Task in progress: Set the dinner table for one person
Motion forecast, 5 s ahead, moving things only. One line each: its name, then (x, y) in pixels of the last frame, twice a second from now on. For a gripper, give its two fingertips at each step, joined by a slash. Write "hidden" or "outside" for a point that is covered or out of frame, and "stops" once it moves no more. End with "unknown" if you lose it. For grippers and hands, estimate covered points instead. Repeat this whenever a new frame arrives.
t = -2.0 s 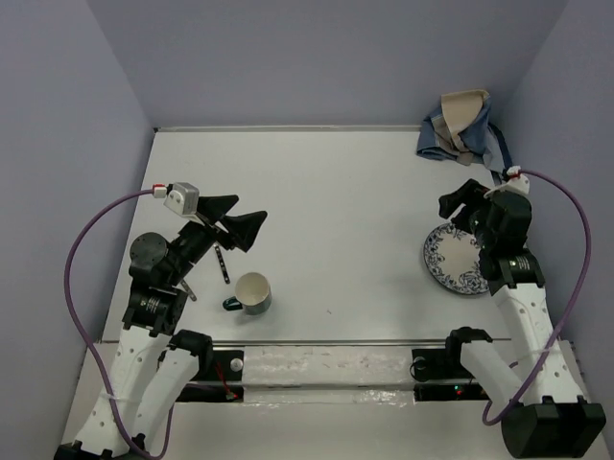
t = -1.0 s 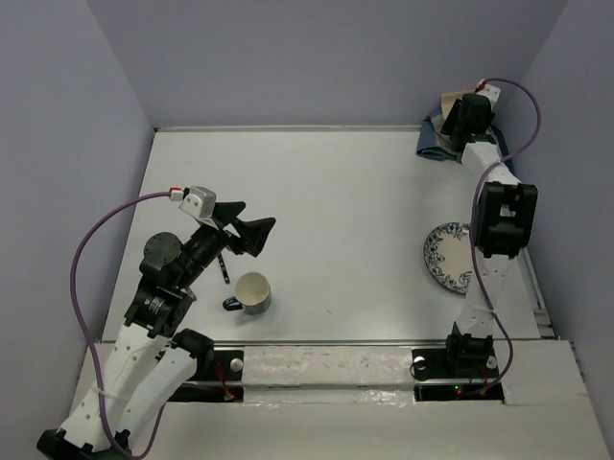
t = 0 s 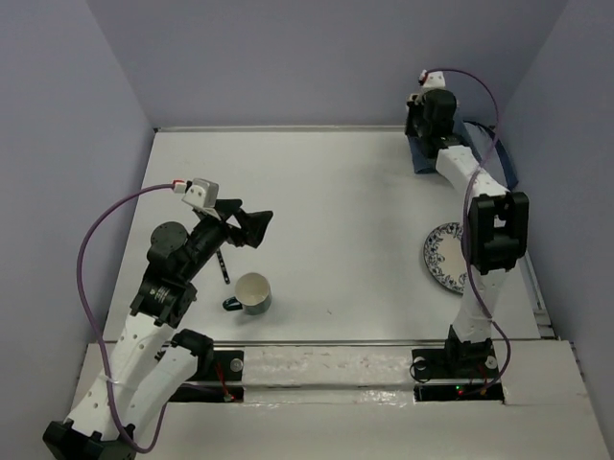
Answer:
blue and beige checked cloth placemat: (457, 144) (363, 194) (356, 196) (356, 196) (356, 196) (356, 196) (356, 196) (356, 196) (356, 196) (356, 199) (358, 204)
robot's left gripper: (242, 200)/(271, 211) (242, 202)/(271, 206) (274, 204)/(297, 205) (276, 202)/(303, 203) (282, 199)/(307, 196) (282, 201)/(304, 198) (280, 202)/(299, 199) (284, 204)/(299, 202) (294, 201)/(294, 201) (288, 194)/(292, 193) (283, 202)/(303, 198)
robot's right gripper: (407, 118)/(407, 118) (317, 209)/(328, 204) (365, 177)/(374, 176) (423, 172)/(438, 180) (428, 170)/(439, 178) (428, 171)/(436, 177) (426, 173)/(428, 175) (422, 172)/(425, 175) (422, 177)/(422, 177) (432, 175)/(432, 175) (439, 204)/(439, 204)

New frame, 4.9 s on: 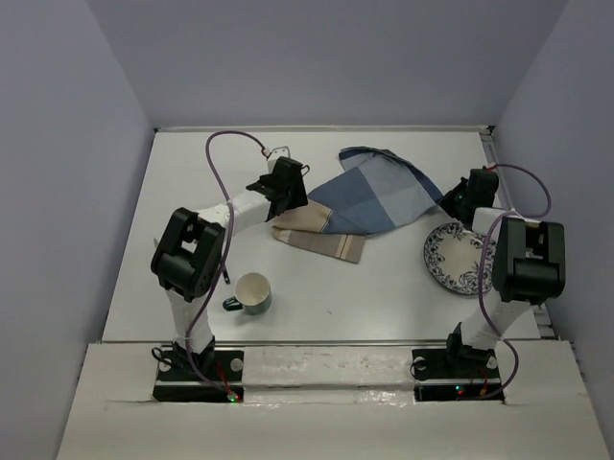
blue and beige checked cloth placemat: (359, 203) (357, 208) (355, 208) (354, 208) (353, 208) (352, 207) (348, 206) (343, 189) (331, 150) (321, 161) (318, 193)
robot's left gripper: (282, 202)/(302, 198) (296, 189)/(314, 186) (292, 193)/(305, 192) (286, 197)/(302, 196) (294, 197)/(294, 197) (288, 193)/(288, 193) (267, 154)/(267, 154) (235, 106)/(235, 106) (230, 79)/(230, 79) (220, 122)/(220, 122) (238, 225)/(238, 225)
robot's right gripper: (438, 201)/(438, 201) (435, 217)/(435, 217) (432, 216)/(432, 216) (432, 215)/(432, 215) (432, 214)/(432, 214) (434, 206)/(434, 206) (449, 172)/(449, 172) (478, 111)/(478, 111) (435, 89)/(435, 89) (423, 127)/(423, 127) (403, 225)/(403, 225)

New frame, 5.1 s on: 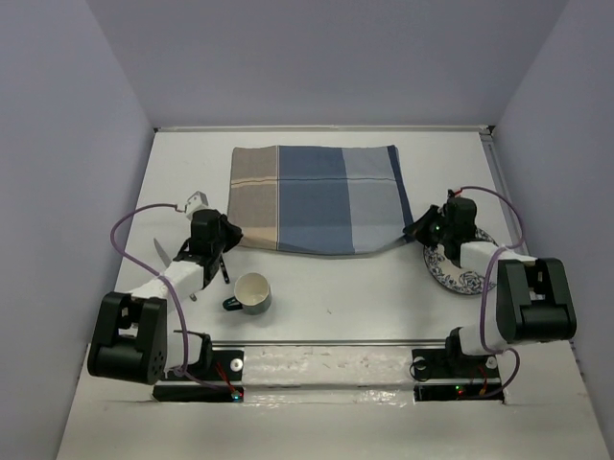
dark green mug: (251, 293) (251, 293) (251, 293) (251, 293) (251, 293) (251, 293) (251, 293) (251, 293) (252, 293) (263, 288) (320, 222)
robot's left gripper: (238, 228)/(238, 228) (236, 237)/(236, 237) (235, 244)/(235, 244) (223, 245)/(243, 229) (209, 201)/(233, 187) (202, 188)/(232, 181) (198, 192)/(229, 184) (196, 192)/(227, 184) (196, 192)/(228, 185) (196, 194)/(228, 187) (207, 194)/(240, 192)
robot's right gripper: (403, 230)/(403, 230) (408, 240)/(408, 240) (409, 250)/(409, 250) (409, 250)/(416, 255) (409, 238)/(421, 245) (399, 254)/(399, 254) (332, 243)/(339, 242) (262, 267)/(285, 252) (261, 285)/(275, 274) (273, 269)/(273, 269) (370, 149)/(370, 149)

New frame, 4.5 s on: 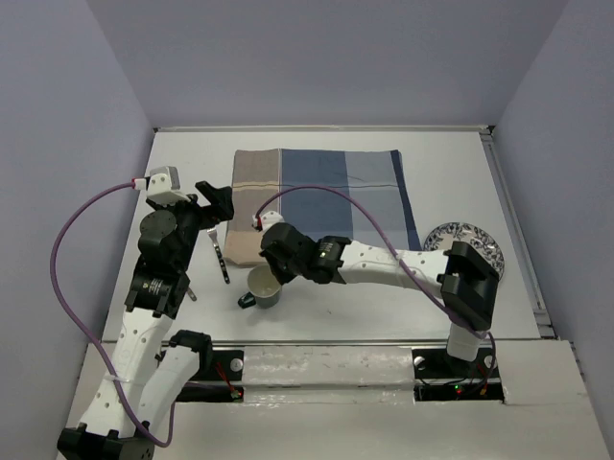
dark green mug: (263, 287) (320, 221) (378, 155) stops
blue floral plate: (463, 258) (463, 258) (463, 258) (463, 258) (463, 258) (463, 258) (463, 258) (460, 253) (465, 248) (445, 211) (372, 203)
robot's left gripper: (196, 194)/(229, 187) (207, 194)/(240, 192) (214, 195)/(247, 195) (214, 195)/(247, 195) (214, 195)/(247, 195) (224, 196)/(256, 198) (240, 202)/(271, 207) (240, 203)/(272, 208) (241, 204)/(273, 209) (237, 202)/(269, 206) (223, 198)/(257, 200)
robot's right gripper: (275, 266)/(275, 266) (375, 147)/(375, 147) (398, 148)/(398, 148) (399, 148)/(399, 148) (390, 145)/(400, 148) (443, 168)/(457, 179) (498, 250)/(505, 277) (490, 260)/(493, 287) (483, 267)/(483, 267) (484, 234)/(484, 234) (382, 214)/(382, 214)

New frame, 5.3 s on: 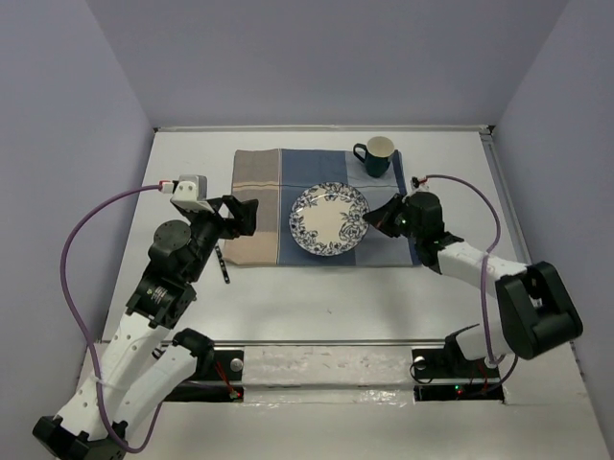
blue floral plate: (329, 219) (310, 204) (302, 204) stops
dark-handled fork: (217, 249) (217, 249) (217, 249) (217, 249) (217, 249) (217, 249) (217, 249) (209, 258) (222, 203) (250, 199) (249, 203)
robot's left gripper: (222, 198)/(255, 199) (222, 198)/(255, 199) (221, 198)/(255, 199) (222, 198)/(255, 199) (190, 196)/(225, 190) (168, 199)/(202, 187) (167, 200)/(201, 187) (168, 199)/(202, 187) (167, 200)/(200, 188) (172, 200)/(206, 189) (173, 200)/(207, 189)
robot's right gripper: (362, 215)/(362, 215) (340, 203)/(340, 203) (331, 199)/(331, 199) (323, 203)/(337, 212) (297, 211)/(313, 211) (224, 264)/(233, 258) (222, 269)/(230, 263) (219, 271)/(219, 271) (226, 226)/(226, 226) (258, 216)/(258, 216) (252, 225)/(252, 225)

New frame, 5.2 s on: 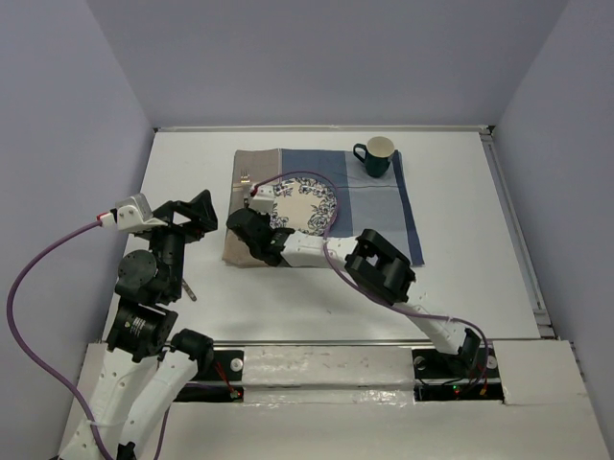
table knife: (175, 269) (175, 269) (175, 269) (175, 269) (175, 269) (175, 269) (184, 272) (196, 269) (245, 242) (330, 197) (349, 198)
robot's left gripper: (173, 200)/(207, 189) (173, 200)/(207, 189) (162, 201)/(196, 186) (143, 204)/(175, 185) (117, 214)/(149, 193) (118, 218)/(149, 201) (116, 222)/(147, 206) (125, 222)/(158, 207) (140, 217)/(173, 204) (185, 210)/(219, 204) (190, 210)/(224, 204)
robot's right gripper: (248, 221)/(248, 221) (243, 225)/(256, 226) (210, 244)/(227, 236) (171, 294)/(186, 274) (175, 298)/(189, 279) (183, 293)/(193, 282) (201, 283)/(203, 281) (221, 289)/(222, 287) (249, 241)/(252, 240) (337, 219)/(339, 219) (354, 220)/(356, 220)

